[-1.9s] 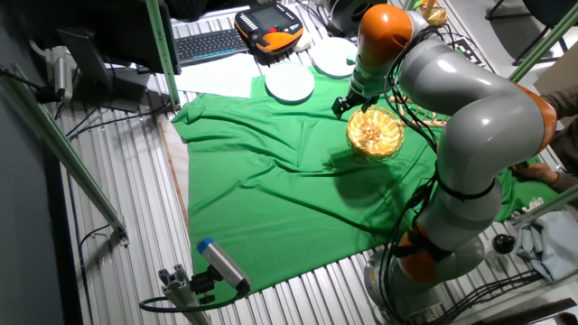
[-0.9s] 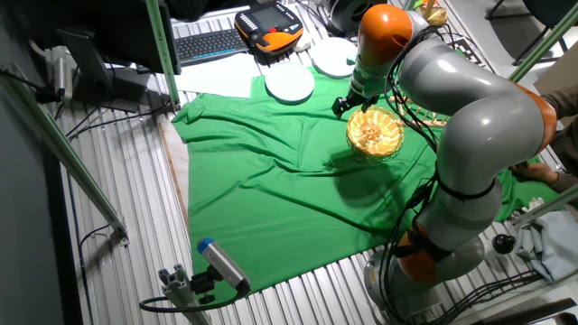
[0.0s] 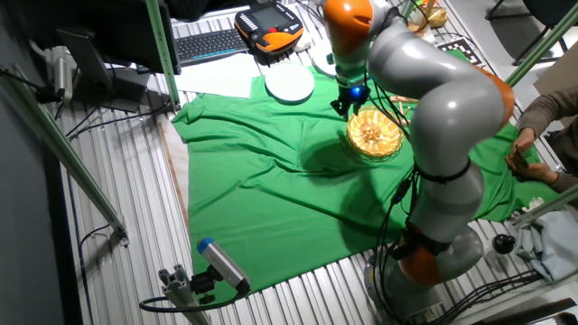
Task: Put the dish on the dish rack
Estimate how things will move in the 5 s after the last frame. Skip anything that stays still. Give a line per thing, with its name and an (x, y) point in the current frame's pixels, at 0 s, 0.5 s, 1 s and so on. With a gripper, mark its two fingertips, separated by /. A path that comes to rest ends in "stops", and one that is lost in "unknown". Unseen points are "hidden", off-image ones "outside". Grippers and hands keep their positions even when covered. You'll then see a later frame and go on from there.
gripper: (346, 118)/(355, 113) (350, 117)/(351, 116) (351, 116)/(351, 116) (350, 116)/(350, 116) (350, 116)/(350, 116) (350, 116)/(350, 116) (350, 116)/(350, 116) (350, 116)/(350, 116) (350, 115)/(351, 115) (353, 107)/(364, 102) (365, 104)/(377, 98)

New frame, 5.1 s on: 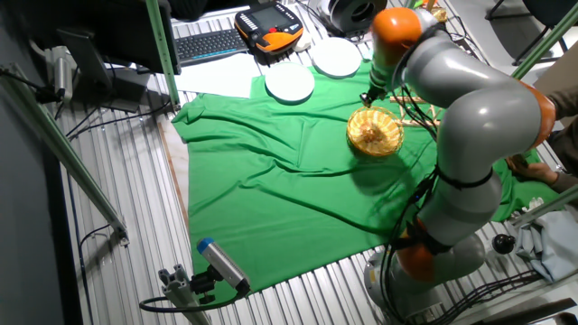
gripper: (367, 105)/(379, 98) (377, 107)/(388, 100) (389, 105)/(400, 98) (396, 102)/(407, 97) (396, 103)/(407, 98) (392, 105)/(402, 100) (386, 111)/(396, 107) (384, 116)/(393, 111) (382, 120)/(391, 115) (383, 119)/(387, 117) (384, 114)/(386, 113)

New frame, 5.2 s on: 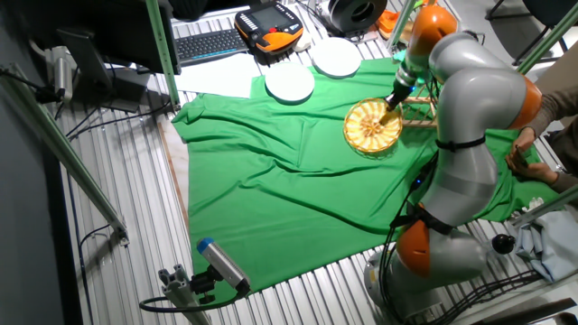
yellow woven dish: (373, 126) (382, 120) (390, 114) (389, 109) (389, 107) (396, 103) (410, 91) (425, 82) (432, 80) (431, 81) (428, 84)
gripper: (387, 110)/(389, 109) (395, 100)/(396, 99) (406, 95)/(407, 94) (408, 92)/(409, 92) (408, 92)/(410, 91) (414, 87)/(416, 86) (433, 73)/(435, 72) (450, 61)/(452, 61) (454, 58)/(457, 57) (450, 58)/(453, 58) (447, 61)/(449, 61)

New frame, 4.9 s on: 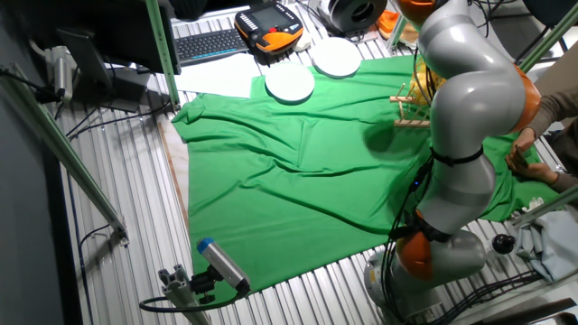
yellow woven dish: (429, 83) (426, 86) (424, 87) (421, 89) (419, 91) (416, 93) (413, 94) (409, 94) (406, 95) (397, 96) (396, 96)
gripper: (447, 61)/(450, 60) (445, 63)/(447, 63) (441, 67)/(443, 67) (440, 70)/(442, 69) (436, 72)/(438, 72) (430, 72)/(432, 72) (425, 73)/(427, 73) (420, 74)/(425, 74) (412, 75)/(427, 75) (406, 72)/(431, 75) (414, 72)/(434, 73)

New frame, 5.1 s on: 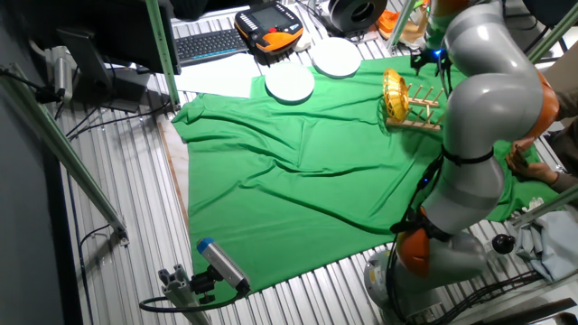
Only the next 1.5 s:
gripper: (418, 73)/(435, 73) (423, 80)/(428, 79) stops

